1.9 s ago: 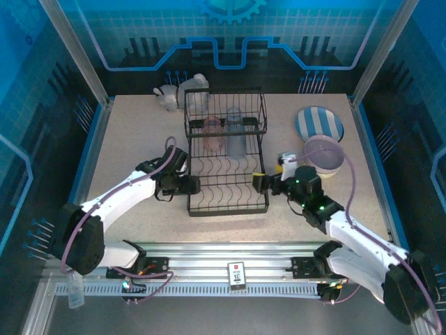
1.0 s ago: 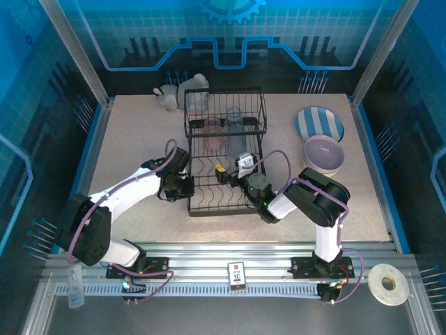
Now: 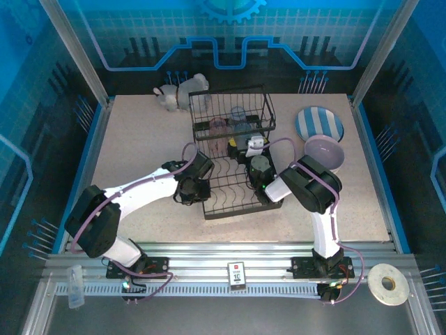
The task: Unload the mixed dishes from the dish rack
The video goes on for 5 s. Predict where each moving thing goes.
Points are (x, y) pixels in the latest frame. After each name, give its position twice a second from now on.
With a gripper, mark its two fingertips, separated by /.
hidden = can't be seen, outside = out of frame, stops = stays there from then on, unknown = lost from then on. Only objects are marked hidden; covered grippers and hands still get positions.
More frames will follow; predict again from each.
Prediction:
blue translucent cup: (242, 140) (242, 142) (241, 144) (241, 147) (241, 155) (242, 159) (247, 160) (251, 161) (260, 161) (266, 165) (259, 171)
robot's left gripper: (203, 199)/(203, 199) (203, 201)/(203, 201) (202, 204)/(202, 204) (202, 204)/(202, 204) (202, 204)/(202, 204) (202, 204)/(203, 204) (202, 207)/(210, 206) (191, 200)/(211, 199) (175, 195)/(199, 193) (190, 186)/(211, 188) (215, 183)/(230, 194)
robot's right gripper: (234, 139)/(257, 136) (236, 135)/(257, 133) (236, 136)/(252, 133) (234, 146)/(251, 141) (232, 153)/(248, 148) (231, 155)/(248, 150) (236, 154)/(253, 148) (242, 150)/(259, 145) (247, 150)/(264, 148) (267, 148)/(280, 156) (253, 155)/(259, 169)

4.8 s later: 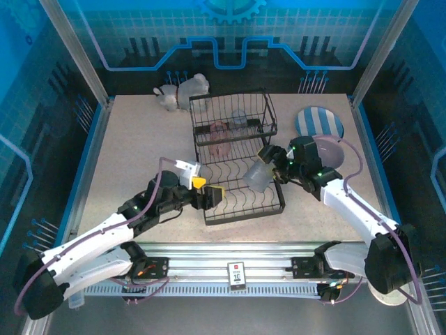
blue translucent cup: (263, 172) (253, 170) (250, 169) (248, 169) (246, 168) (244, 168) (243, 168) (241, 168) (231, 165) (211, 162) (194, 160)
pink translucent cup: (219, 140) (219, 140) (219, 140) (219, 140) (219, 140) (219, 140) (219, 140) (219, 140) (221, 140) (226, 141) (231, 143)
black wire dish rack: (236, 156) (236, 156) (236, 156) (236, 156) (236, 156) (236, 156) (236, 156) (236, 156) (238, 156) (244, 156) (248, 158)
small clear glass: (238, 121) (238, 121) (238, 121) (238, 121) (238, 121) (238, 121) (238, 121) (238, 121) (240, 120) (246, 119) (256, 120)
robot's left gripper: (206, 181)/(223, 189) (221, 179)/(235, 191) (228, 175)/(238, 182) (232, 177)/(233, 178) (231, 176)/(232, 177) (228, 176)/(229, 176) (227, 175)/(227, 176) (225, 176)/(226, 176) (216, 173)/(217, 173) (196, 172)/(197, 172) (179, 174)/(179, 174)
robot's right gripper: (260, 155)/(268, 168) (248, 154)/(253, 170) (245, 152)/(247, 168) (243, 153)/(246, 169) (243, 152)/(246, 168) (239, 151)/(242, 167) (238, 151)/(240, 167) (235, 148)/(239, 170) (242, 145)/(246, 166) (251, 137)/(267, 147) (251, 136)/(268, 141)

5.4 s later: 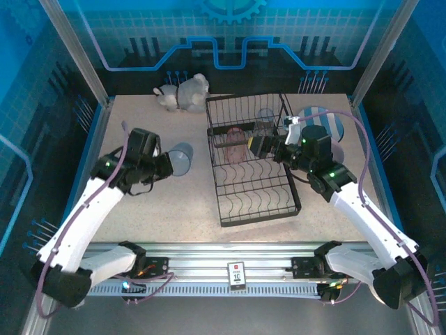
robot's left gripper: (168, 168)/(169, 168) (171, 167)/(172, 166) (173, 164)/(174, 164) (171, 161)/(175, 160) (166, 161)/(180, 156) (159, 156)/(183, 148) (154, 149)/(178, 139) (154, 146)/(175, 132) (166, 154)/(182, 141) (163, 157)/(180, 144) (161, 155)/(179, 141)
robot's right gripper: (251, 140)/(269, 143) (249, 151)/(268, 148) (245, 173)/(264, 161) (243, 182)/(262, 167) (247, 177)/(267, 165) (249, 176)/(269, 167) (251, 173)/(272, 165) (251, 178)/(273, 168) (240, 173)/(261, 162) (233, 157)/(254, 148) (227, 146)/(248, 138)

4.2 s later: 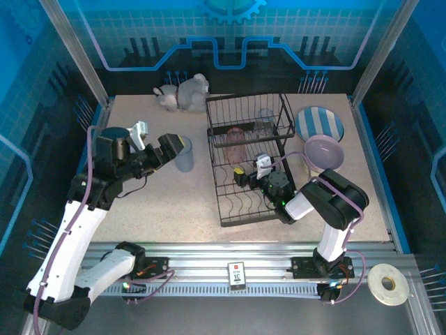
pink translucent cup: (236, 145) (236, 145) (236, 145) (236, 145) (236, 146) (241, 156) (253, 162) (268, 162) (281, 167) (275, 165) (263, 157)
robot's left gripper: (165, 156)/(182, 143) (162, 155)/(179, 141) (161, 155)/(178, 141) (161, 153)/(178, 139) (164, 157)/(180, 140) (168, 155)/(183, 137) (176, 147)/(186, 129) (198, 147)/(212, 137) (217, 144)/(232, 148) (231, 148)/(244, 160) (238, 157)/(249, 175)
robot's right gripper: (237, 167)/(258, 157) (229, 152)/(251, 143) (227, 143)/(249, 136) (226, 139)/(245, 134) (228, 142)/(243, 137) (232, 155)/(247, 149) (243, 163)/(259, 158) (264, 150)/(280, 149) (281, 153)/(293, 161) (278, 147)/(281, 162) (270, 137)/(269, 154)

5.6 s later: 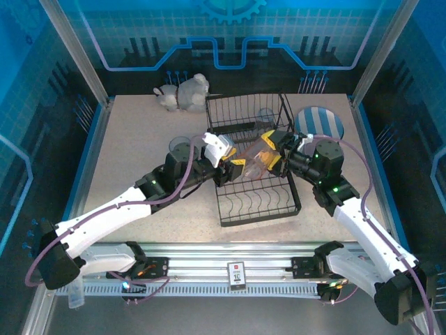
pink translucent cup: (259, 156) (258, 153) (257, 150) (250, 137) (210, 122) (167, 116) (172, 125) (176, 133) (178, 138) (180, 142) (180, 145)
robot's left gripper: (235, 151)/(244, 161) (239, 153)/(240, 154) (239, 154)/(239, 155) (232, 140)/(233, 141) (193, 126)/(194, 126) (144, 125)/(144, 125) (163, 131)/(163, 131) (162, 136)/(162, 135) (165, 141)/(165, 140) (166, 143)/(168, 143) (161, 143)/(173, 139)
robot's right gripper: (263, 137)/(261, 153) (262, 134)/(259, 150) (262, 128)/(260, 149) (277, 121)/(277, 139) (277, 103)/(281, 117) (251, 104)/(265, 104) (239, 137)/(260, 116) (250, 149)/(272, 127) (252, 153)/(274, 131) (252, 162)/(274, 143) (256, 162)/(279, 148)

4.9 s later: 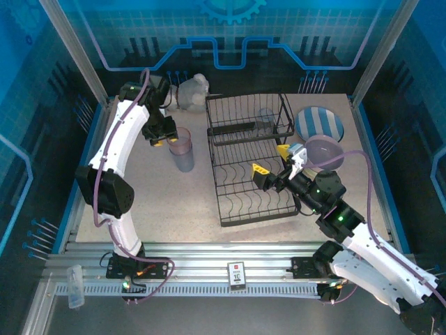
black wire dish rack: (252, 159) (252, 159) (252, 159) (252, 159) (252, 159) (252, 159) (252, 159) (251, 158) (249, 156) (246, 152) (239, 149)
small clear glass: (264, 121) (264, 121) (264, 121) (264, 121) (264, 121) (264, 121) (264, 121) (263, 121) (260, 118) (256, 114) (247, 111)
robot's left gripper: (162, 144)/(172, 141) (148, 140)/(174, 130) (190, 189)/(210, 185) (208, 198)/(223, 194) (211, 201)/(219, 198) (215, 201)/(218, 200) (216, 203)/(219, 202) (217, 203)/(217, 203) (217, 202)/(218, 202) (218, 199)/(218, 199) (215, 198)/(216, 198)
robot's right gripper: (255, 164)/(277, 148) (254, 166)/(276, 155) (246, 173)/(267, 162) (246, 163)/(269, 158) (247, 149)/(271, 147) (249, 142)/(273, 141) (249, 138)/(273, 137) (248, 132)/(272, 132) (246, 126)/(269, 127) (246, 119)/(267, 121) (241, 113)/(262, 115)

